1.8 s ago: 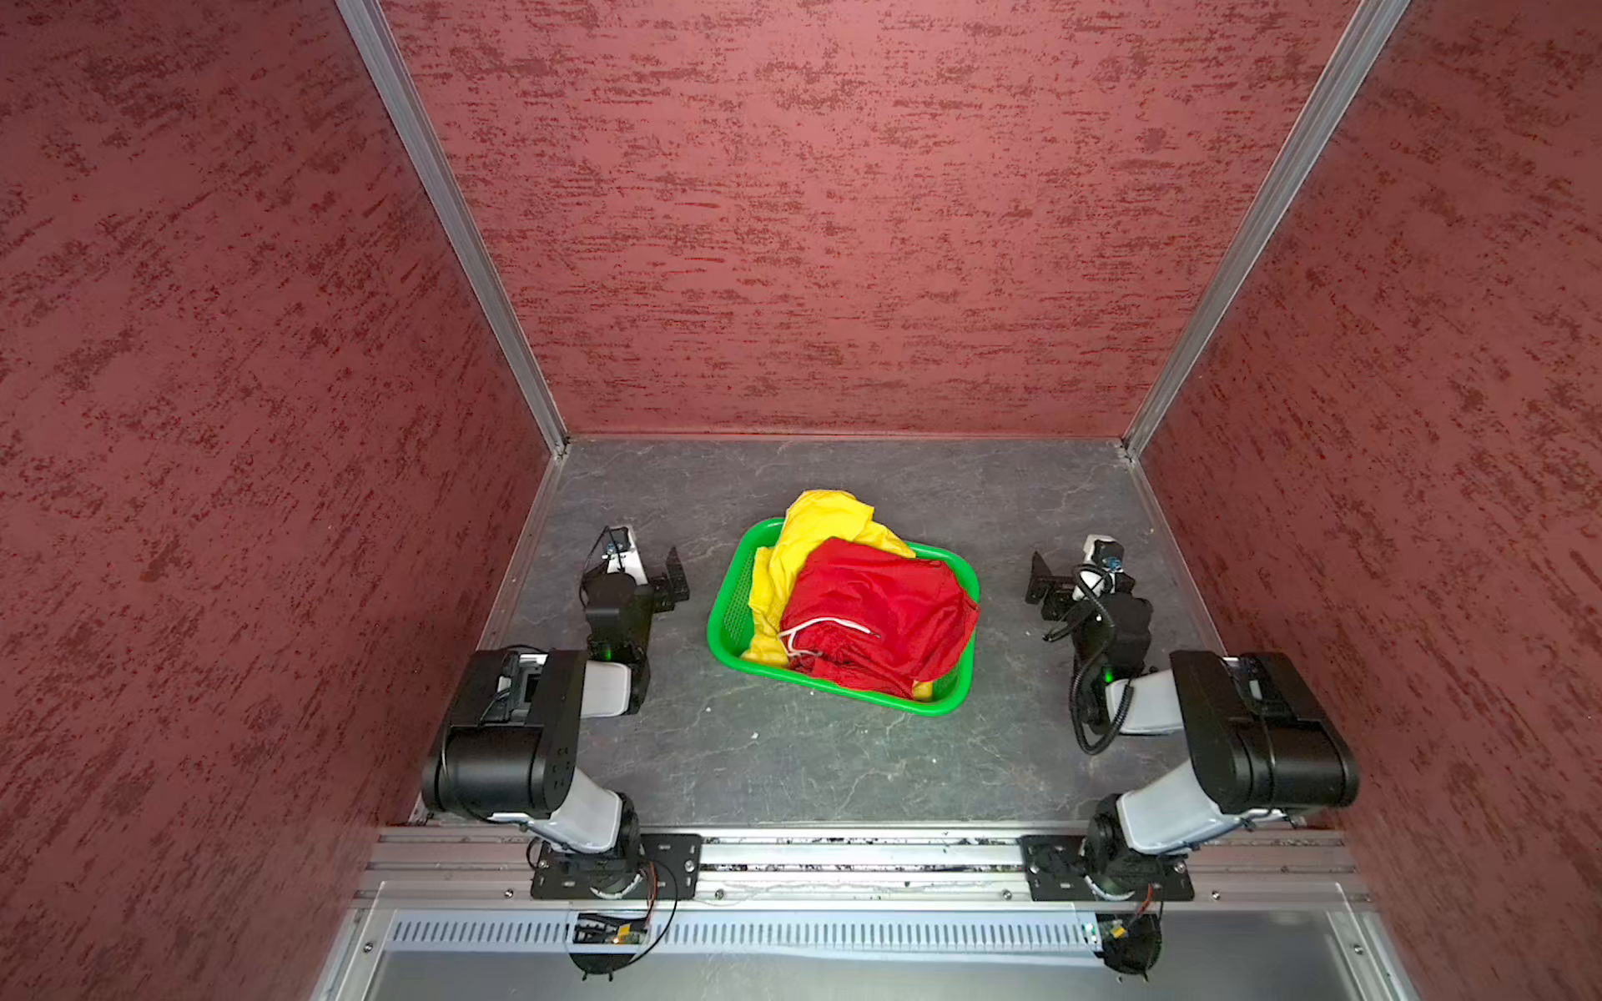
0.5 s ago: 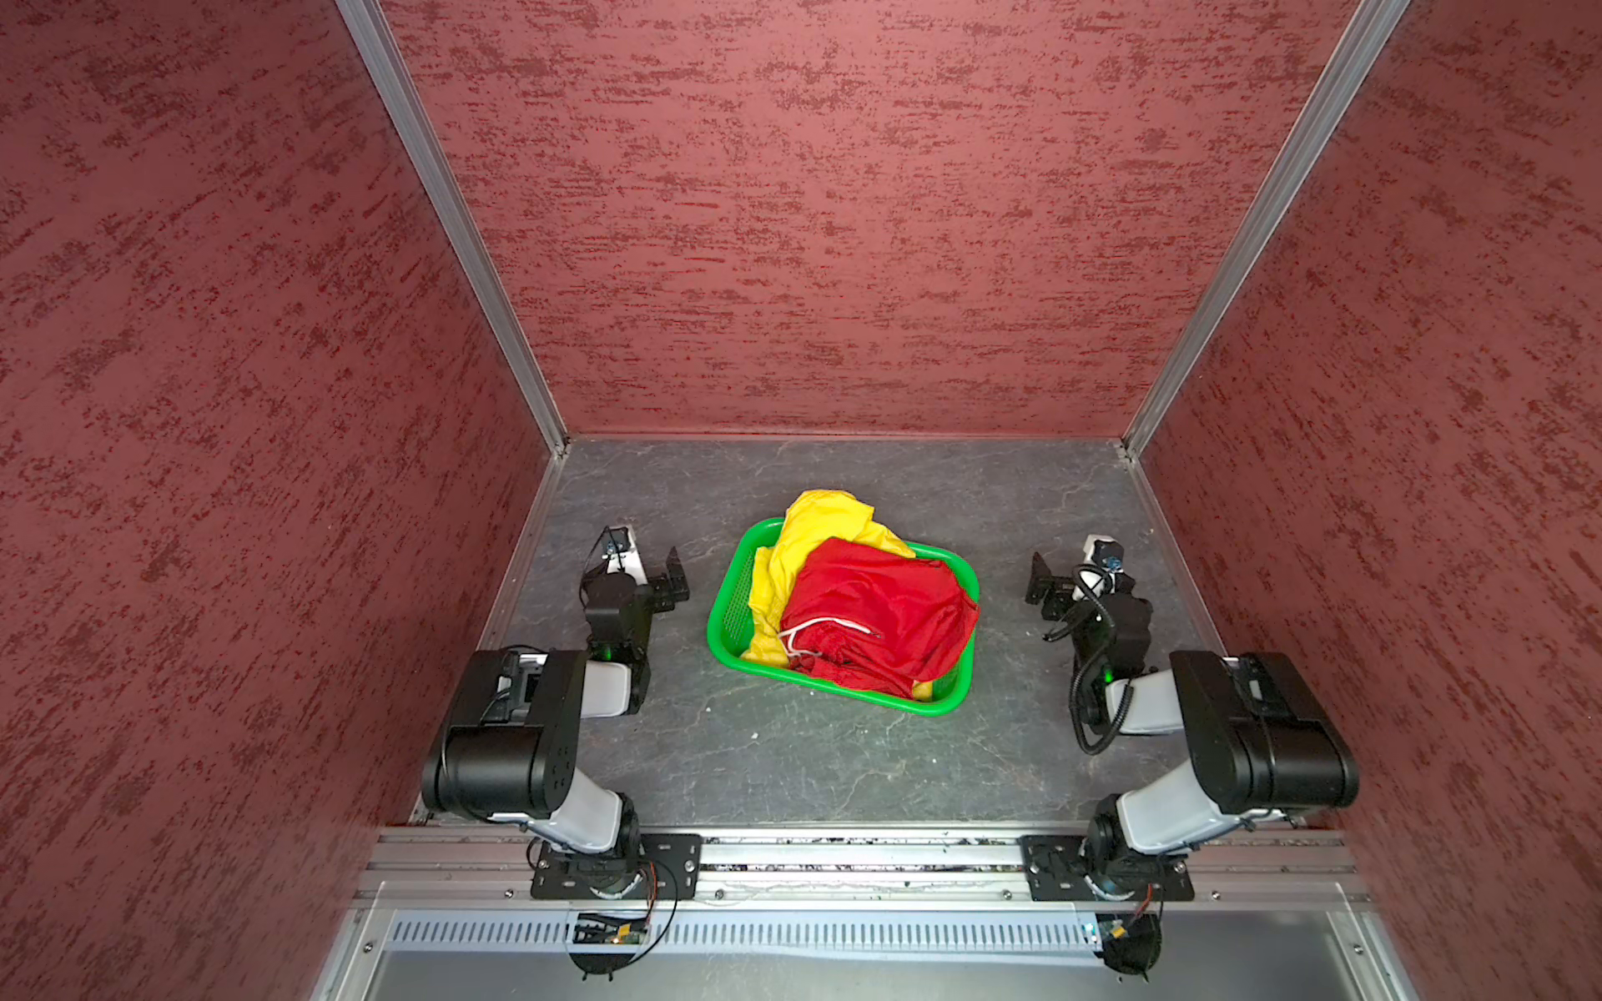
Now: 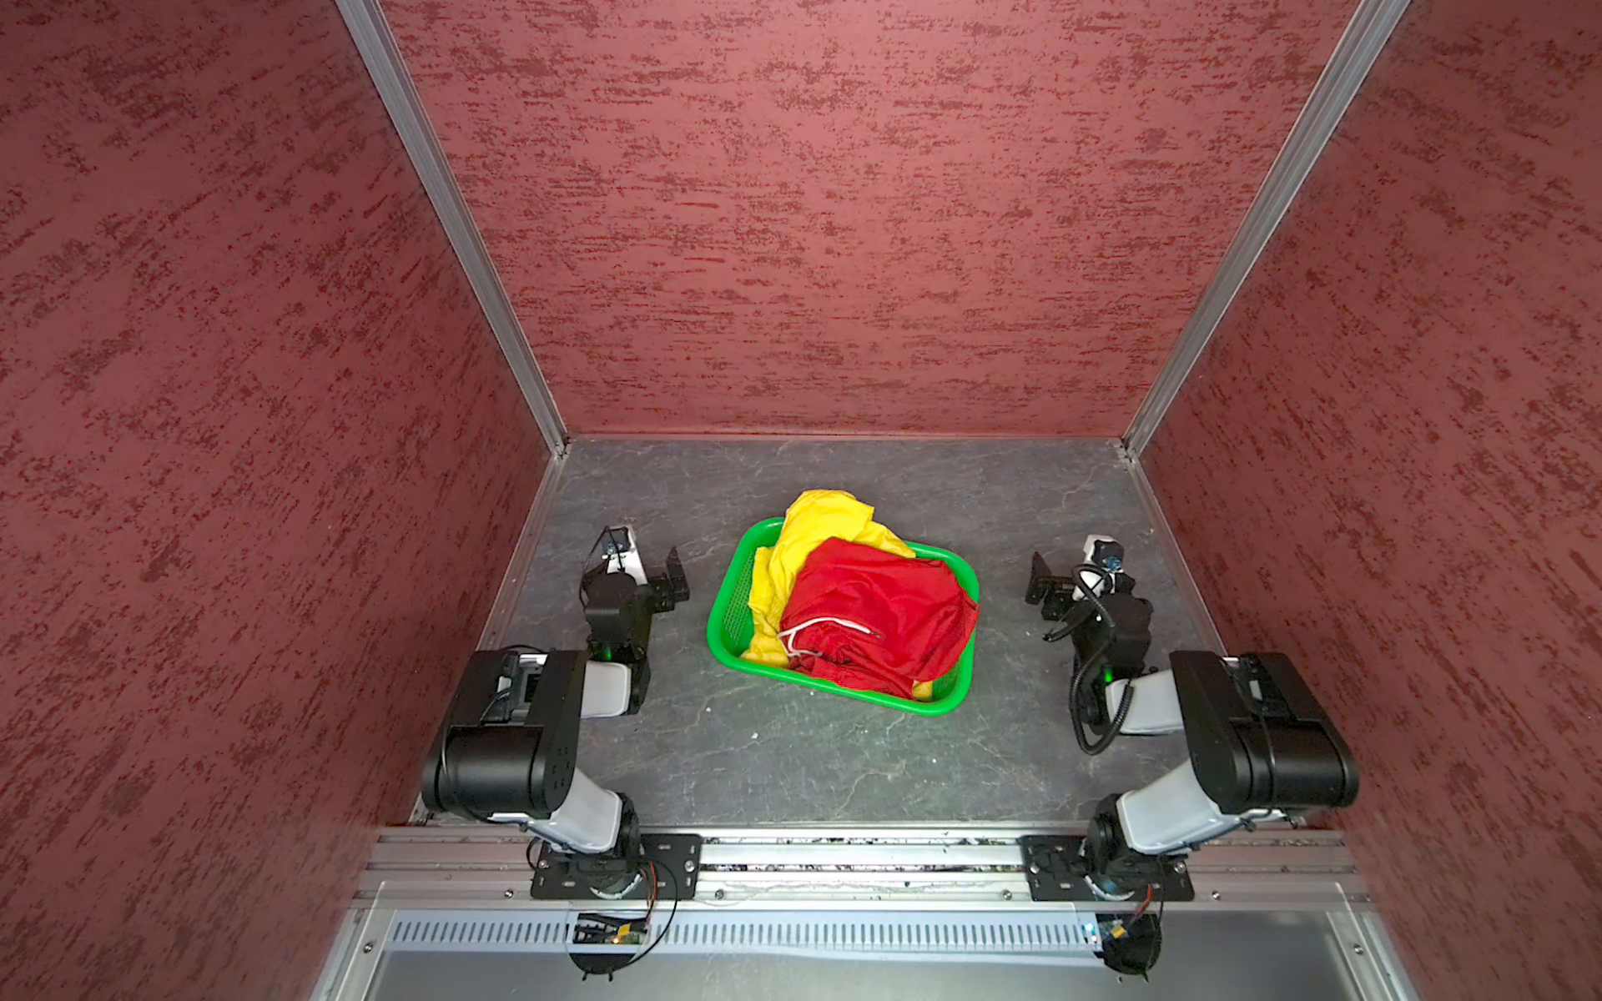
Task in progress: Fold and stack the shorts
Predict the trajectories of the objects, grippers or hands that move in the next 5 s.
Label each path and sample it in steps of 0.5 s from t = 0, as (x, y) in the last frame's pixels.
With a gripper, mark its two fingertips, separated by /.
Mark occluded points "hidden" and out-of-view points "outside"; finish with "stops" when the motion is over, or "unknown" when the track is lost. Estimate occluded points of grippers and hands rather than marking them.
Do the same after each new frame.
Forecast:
red shorts: (879, 616) (879, 616) (879, 616) (879, 616) (879, 616) (879, 616) (904, 597) (979, 566) (1032, 548) (1033, 531) (1034, 525)
yellow shorts: (829, 576) (829, 576) (829, 576) (829, 576) (829, 576) (829, 576) (867, 556) (979, 524) (1054, 506) (1050, 491) (1049, 485)
green plastic basket: (844, 618) (844, 618) (844, 618) (844, 618) (844, 618) (844, 618) (876, 599) (972, 561) (1037, 531) (1033, 512) (1034, 506)
robot's left gripper: (614, 560)/(673, 551) (614, 560)/(672, 551) (623, 517)/(687, 512) (706, 573)/(761, 571) (700, 630)/(753, 617) (685, 641)/(736, 621) (682, 645)/(732, 624) (684, 642)/(733, 620) (682, 638)/(731, 616) (681, 633)/(730, 611) (717, 631)/(767, 618)
robot's right gripper: (1040, 554)/(1099, 560) (1040, 554)/(1099, 560) (1052, 545)/(1115, 551) (1016, 513)/(1071, 505) (879, 598)/(926, 581) (820, 682)/(865, 647) (824, 687)/(856, 668) (904, 589)/(929, 595) (949, 529)/(969, 533) (943, 521)/(970, 520) (997, 472)/(1045, 476)

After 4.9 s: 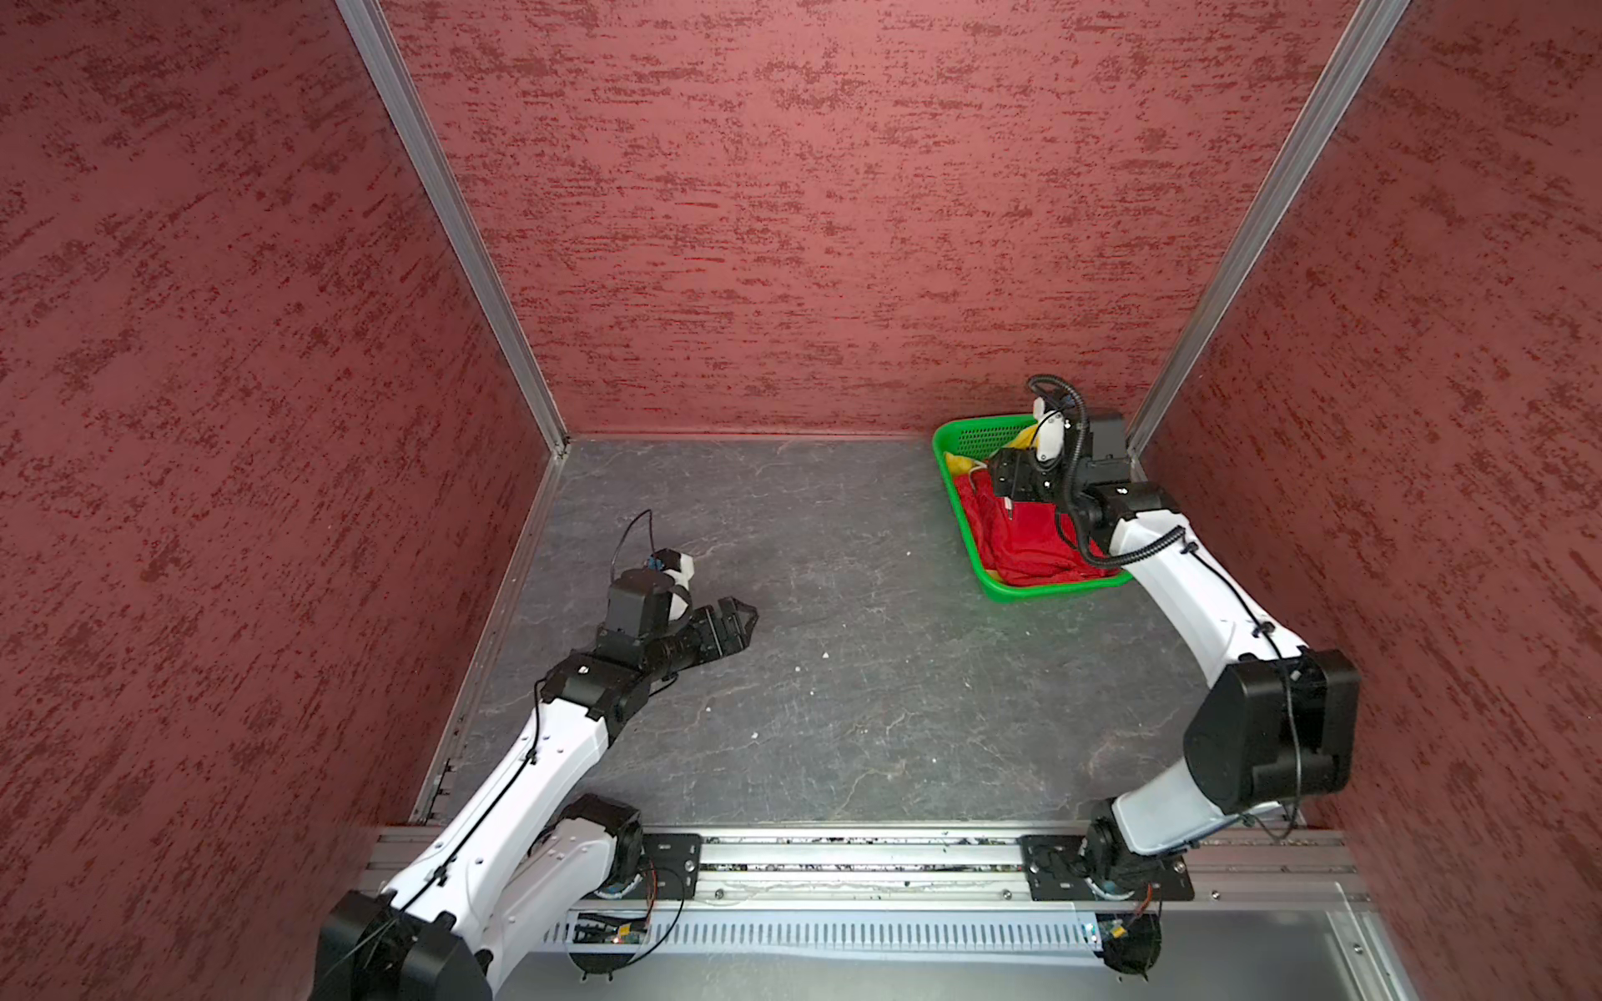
red shorts: (1034, 526) (1034, 524) (1035, 520) (1036, 518) (1036, 521) (1036, 500) (1036, 448) (1036, 395) (1009, 375) (903, 452) (798, 527)
robot's left gripper: (707, 630)/(755, 614) (728, 625)/(778, 614) (720, 617)/(772, 606) (718, 605)/(771, 596) (720, 610)/(773, 600) (723, 608)/(775, 597) (725, 598)/(777, 589) (723, 582)/(776, 575) (719, 575)/(771, 569) (697, 567)/(752, 560) (641, 567)/(700, 552)
robot's right gripper: (993, 464)/(1040, 468) (1000, 517)/(1024, 520) (1049, 422)/(1055, 423) (1048, 371)/(1082, 377) (994, 499)/(1041, 504) (1028, 508)/(1029, 508) (1061, 419)/(1062, 419) (1100, 294)/(1101, 294) (1071, 260)/(1072, 260) (929, 354)/(930, 353) (762, 462)/(763, 462)

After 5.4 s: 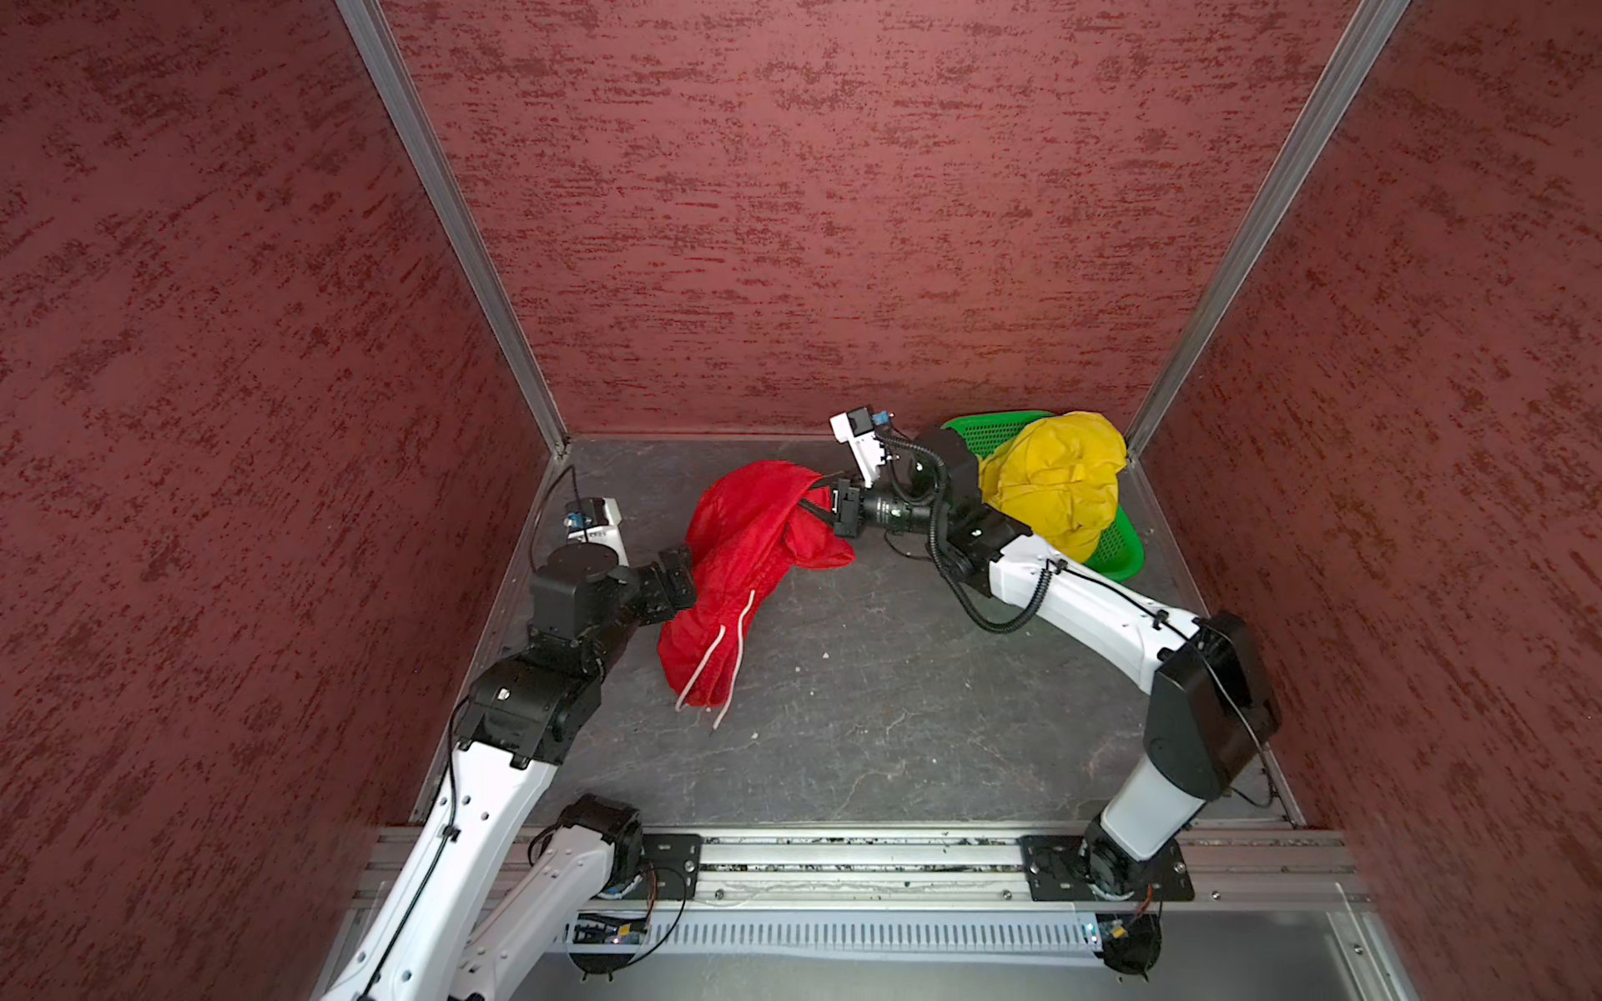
red shorts: (746, 566) (788, 582) (796, 586) (796, 586) (782, 578) (784, 588) (786, 591) (786, 591) (786, 591) (791, 579) (795, 570)
robot's left gripper: (623, 564)/(686, 549) (686, 612)/(739, 600) (716, 643)/(759, 627) (726, 656)/(765, 639) (735, 667)/(775, 652) (765, 683)/(809, 677) (799, 638)/(830, 681) (801, 655)/(811, 698) (813, 666)/(818, 700) (822, 664)/(824, 670) (799, 574)/(802, 580)
robot's right gripper: (792, 488)/(793, 488) (881, 515)/(903, 516) (861, 589)/(881, 588) (844, 619)/(867, 622) (842, 560)/(859, 564) (853, 554)/(872, 558) (903, 568)/(923, 572) (909, 580)/(928, 584) (910, 579)/(929, 584) (908, 580)/(927, 586) (889, 579)/(909, 584)

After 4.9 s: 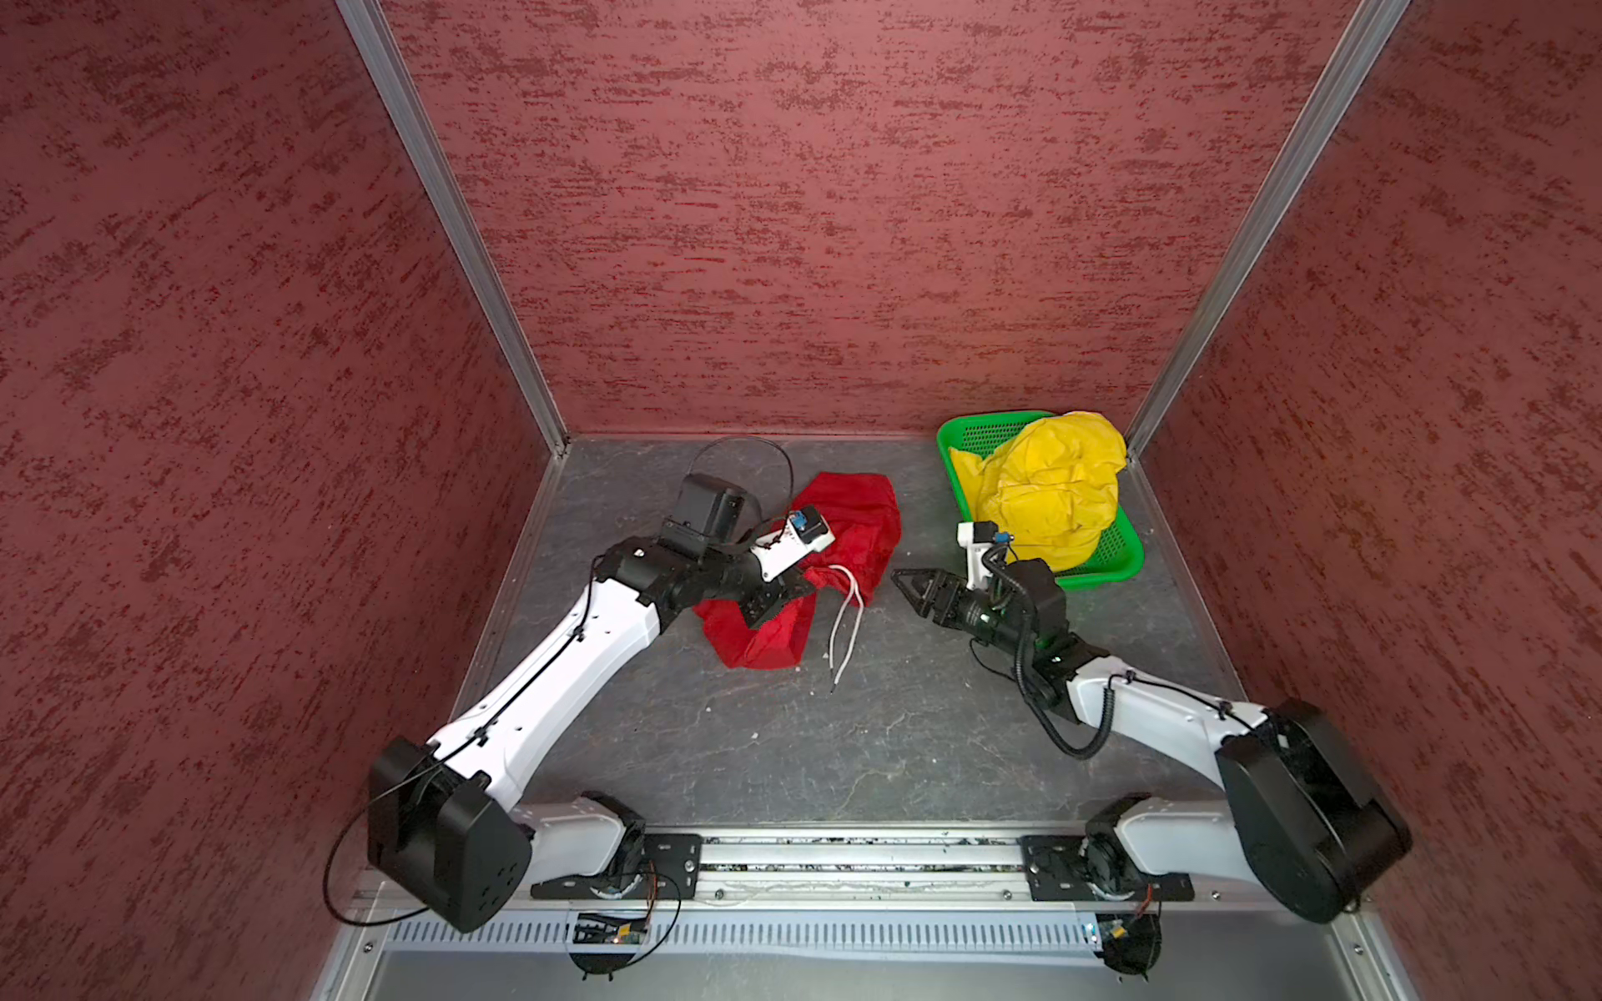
red shorts: (796, 568) (791, 578) (776, 596) (774, 598) (771, 600) (769, 598) (766, 598) (778, 578) (793, 553) (808, 528) (752, 482)
robot's left gripper: (808, 582)/(810, 588) (785, 544)/(789, 549) (779, 514)/(783, 518) (783, 511)/(787, 515) (786, 509)/(790, 512) (769, 504)/(774, 506) (745, 506)/(750, 508) (734, 511)/(739, 514) (699, 480)/(705, 486) (693, 412)/(699, 416) (695, 436)/(702, 443)
robot's right gripper: (893, 573)/(912, 580) (890, 598)/(915, 583) (865, 623)/(894, 588) (836, 597)/(874, 562) (822, 572)/(863, 538) (853, 565)/(865, 555) (875, 546)/(878, 543) (902, 521)/(903, 519) (980, 452)/(982, 449) (898, 384)/(900, 382) (848, 348)/(850, 346)

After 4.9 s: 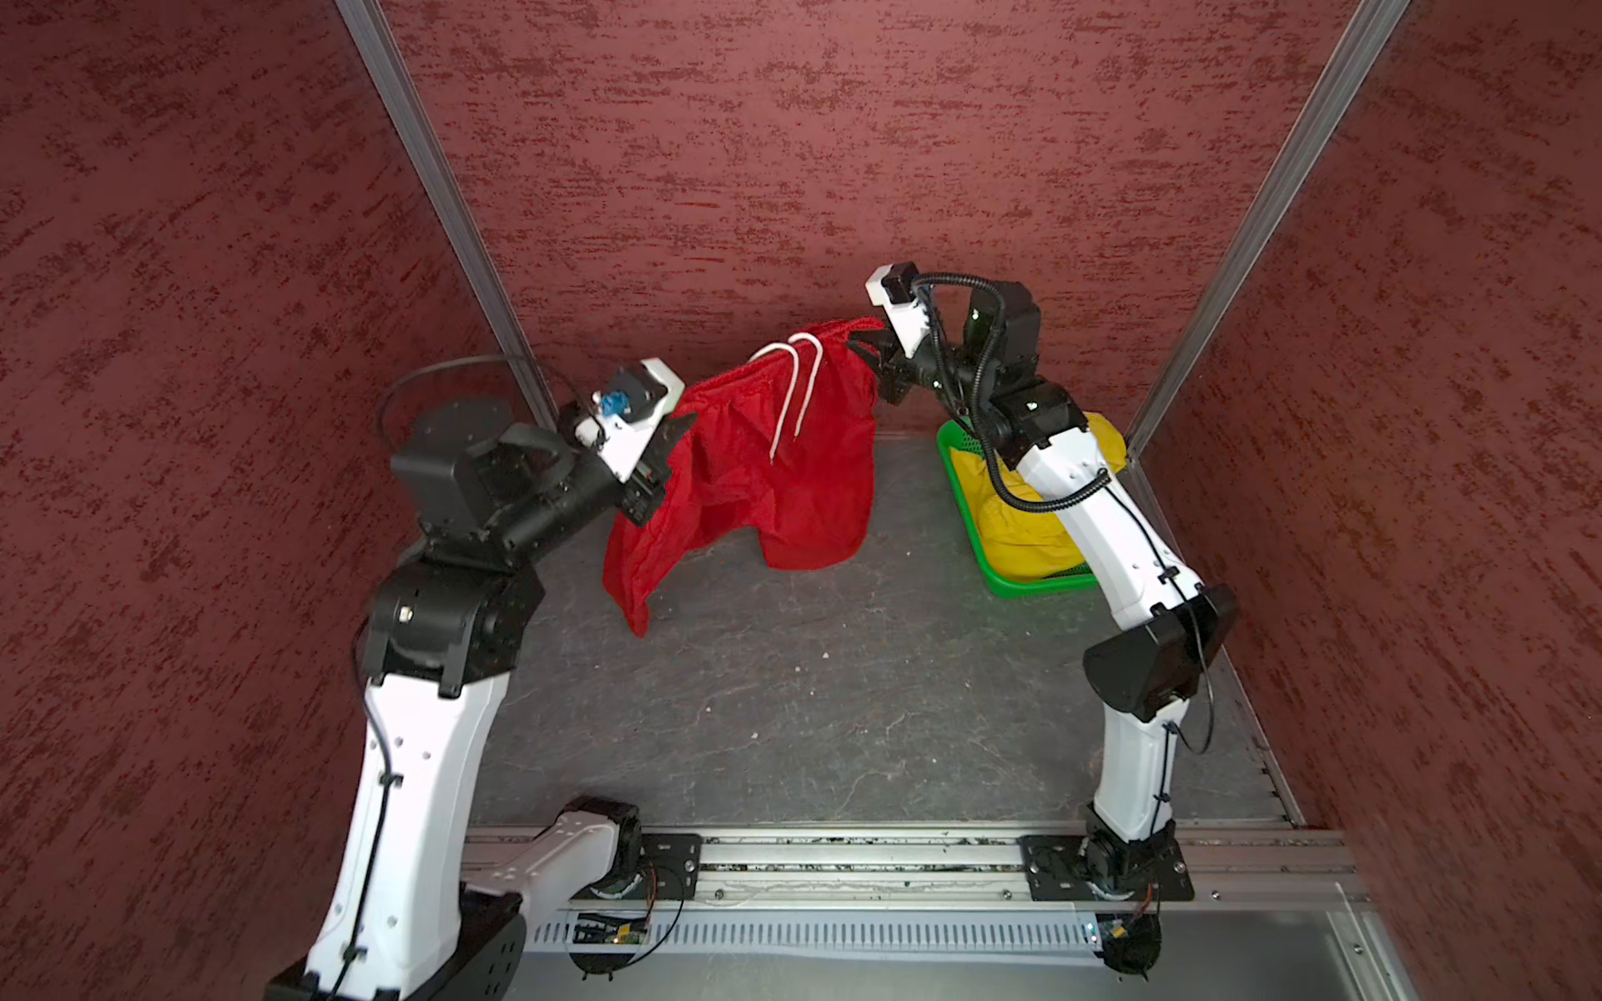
red shorts: (756, 465) (723, 590) (746, 619) (755, 631) (758, 636) (758, 636) (758, 636) (758, 636) (779, 639) (798, 641) (798, 641)
robot's left gripper: (682, 404)/(690, 411) (810, 635)/(812, 642) (871, 713)/(873, 720) (878, 726)/(893, 765) (857, 718)/(876, 749) (828, 688)/(854, 705) (812, 667)/(840, 678) (846, 724)/(867, 748) (886, 749)/(899, 769) (923, 684)/(946, 704) (725, 568)/(753, 553)
robot's right gripper: (851, 331)/(852, 329) (877, 505)/(878, 503) (898, 545)/(914, 531) (920, 536)/(947, 528) (939, 550)/(968, 553) (942, 505)/(971, 509) (915, 470)/(943, 475) (936, 438)/(964, 445) (949, 499)/(977, 506) (972, 531)/(1001, 538) (868, 584)/(892, 585)

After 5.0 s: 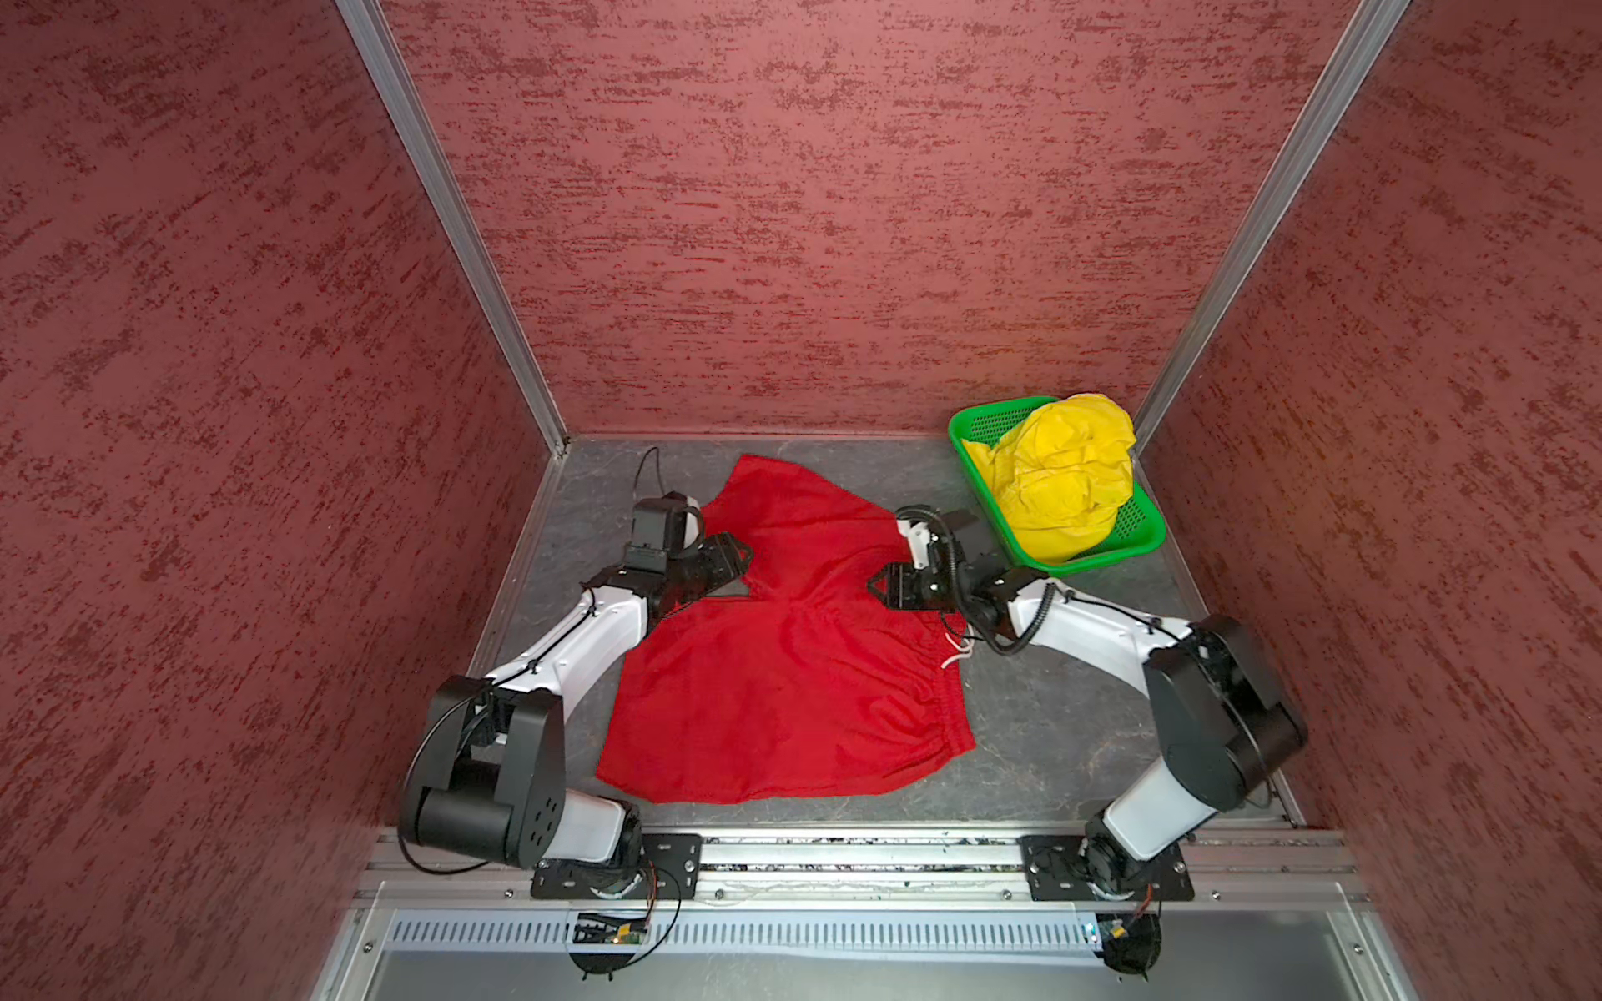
robot's left gripper: (725, 568)/(753, 553) (659, 577)/(680, 552) (642, 580)/(662, 554) (651, 574)/(670, 550) (695, 563)/(715, 539) (712, 529)/(727, 503) (715, 523)/(729, 498) (727, 531)/(741, 505) (726, 519)/(727, 518) (656, 544)/(675, 525) (700, 535)/(726, 520)
robot's right gripper: (868, 584)/(892, 585) (733, 559)/(758, 543) (710, 558)/(725, 546) (734, 550)/(734, 550) (739, 526)/(739, 526) (739, 532)/(739, 532) (739, 532)/(739, 532) (739, 532)/(739, 532) (746, 553)/(753, 552) (782, 560)/(800, 558) (807, 557)/(830, 555)

